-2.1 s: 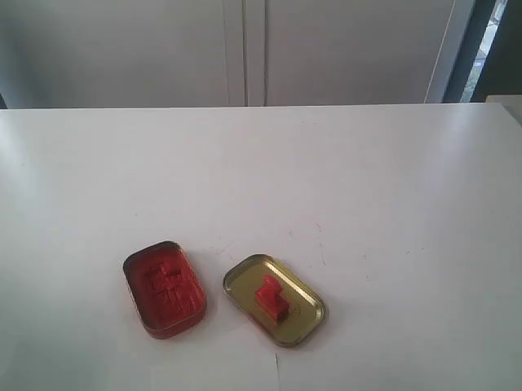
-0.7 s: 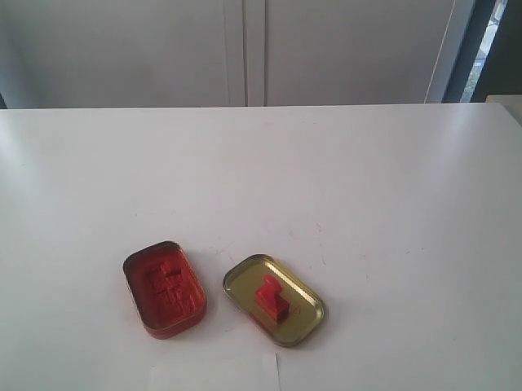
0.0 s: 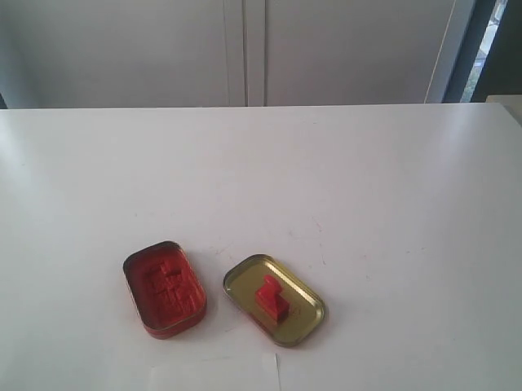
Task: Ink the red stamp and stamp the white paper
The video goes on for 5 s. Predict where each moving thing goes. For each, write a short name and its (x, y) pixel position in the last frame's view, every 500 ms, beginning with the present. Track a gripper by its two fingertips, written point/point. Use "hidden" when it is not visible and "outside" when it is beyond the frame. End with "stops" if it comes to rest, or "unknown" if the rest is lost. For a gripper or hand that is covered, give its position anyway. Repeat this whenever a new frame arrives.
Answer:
robot's right gripper: outside outside outside (511, 227)/(511, 227) (446, 226)/(446, 226) (379, 220)/(379, 220) (319, 244)/(319, 244) (288, 283)/(288, 283) (274, 285)/(274, 285) (264, 281)/(284, 270) (263, 303)/(284, 291)

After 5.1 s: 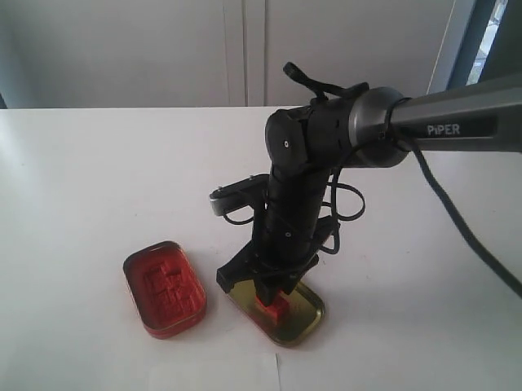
red stamp: (272, 298) (273, 299) (274, 300) (271, 282) (268, 265) (225, 261) (181, 257) (173, 277) (174, 289) (175, 293) (173, 295)
robot's right gripper: (262, 304)/(283, 293) (261, 309)/(282, 298) (265, 311)/(282, 302) (265, 303)/(282, 294) (258, 275)/(274, 266) (226, 248)/(240, 237) (179, 265)/(191, 250) (169, 292)/(175, 274) (176, 299)/(177, 281) (183, 308)/(183, 291) (180, 317)/(180, 300)

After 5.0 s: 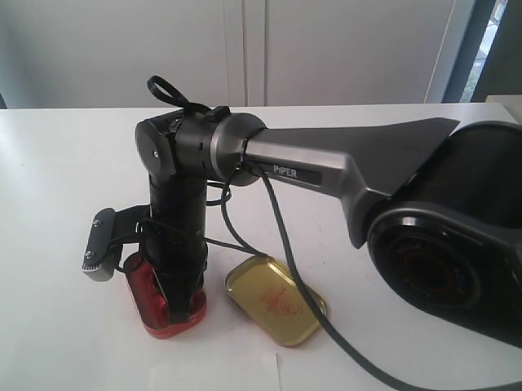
red stamp: (173, 295) (173, 295) (173, 295) (173, 295) (175, 291) (176, 288) (175, 288) (175, 287) (178, 281) (196, 283) (220, 306)
robot's right gripper: (180, 317)/(180, 300) (181, 325)/(181, 307) (180, 325)/(181, 308) (178, 316)/(178, 299) (184, 311)/(184, 294) (182, 305)/(183, 287) (182, 304)/(182, 286) (181, 304)/(182, 286) (181, 303)/(182, 285) (190, 289)/(198, 271) (221, 317)/(228, 297)

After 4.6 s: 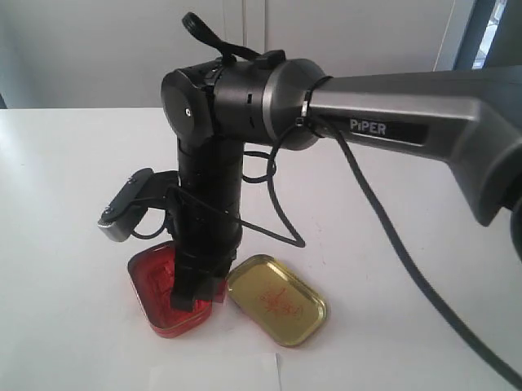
red stamp: (204, 288) (224, 310) (206, 345) (206, 357) (206, 368) (206, 380) stops
robot's right gripper: (200, 297)/(208, 279) (224, 320)/(230, 300) (205, 355)/(211, 332) (203, 381)/(208, 356) outside/(199, 366) outside/(208, 367) (206, 385)/(212, 361) outside/(212, 368) outside/(213, 373) outside/(219, 381) outside/(219, 382)

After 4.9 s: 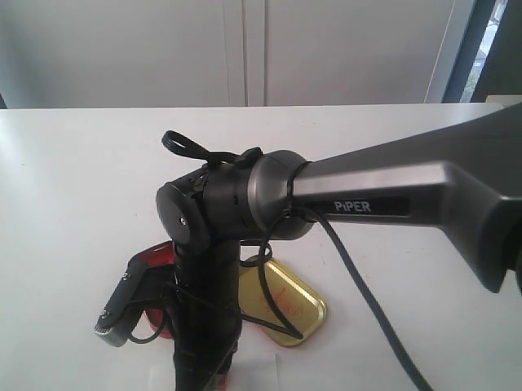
red stamp: (207, 383) (207, 382) (208, 382) (208, 381) (208, 381) (209, 382) (211, 376) (214, 370) (212, 363) (210, 353) (229, 292)
robot's right gripper: outside/(219, 383) outside/(219, 381) outside/(218, 381) outside/(219, 383) outside/(217, 379) outside/(218, 372) (213, 386)/(221, 363) (212, 380)/(219, 357) (207, 371)/(214, 348) (207, 368)/(216, 345) (223, 302)/(236, 287)

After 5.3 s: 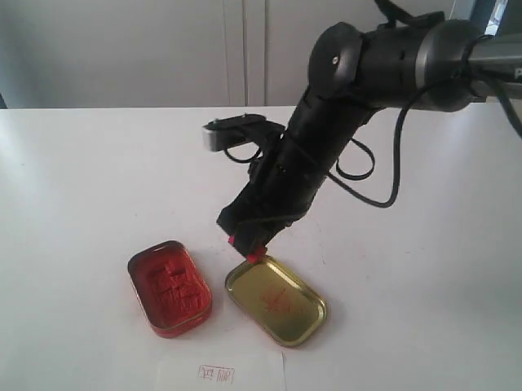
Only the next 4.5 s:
red stamp: (248, 245) (260, 191) (245, 187) (232, 208) (237, 223) (243, 227) (249, 227) (254, 226) (256, 226) (259, 226)
robot's right gripper: (239, 253)/(254, 245) (259, 191)/(273, 190) (230, 182)/(244, 184) (220, 212)/(232, 216) (224, 227)/(235, 232) (229, 229)/(240, 235) (233, 225)/(246, 232) (233, 220)/(250, 231) (250, 213)/(267, 225) (267, 209)/(284, 221)

